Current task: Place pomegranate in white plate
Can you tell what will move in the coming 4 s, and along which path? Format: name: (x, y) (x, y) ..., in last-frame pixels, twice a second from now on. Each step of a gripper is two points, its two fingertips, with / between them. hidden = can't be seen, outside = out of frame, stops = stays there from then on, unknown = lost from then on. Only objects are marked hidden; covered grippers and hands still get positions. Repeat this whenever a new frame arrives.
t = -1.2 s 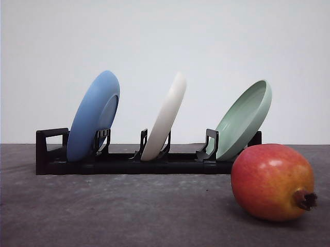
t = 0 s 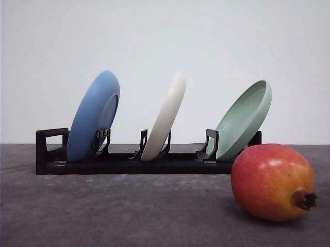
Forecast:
white plate: (164, 117) (164, 117) (164, 117) (164, 117) (163, 117) (163, 117) (161, 116) (152, 83) (137, 49)
left gripper: outside outside (108, 46)/(132, 36) (121, 58)/(142, 50) (142, 77)/(160, 73) (163, 97)/(177, 97) (165, 97)/(179, 97) outside outside

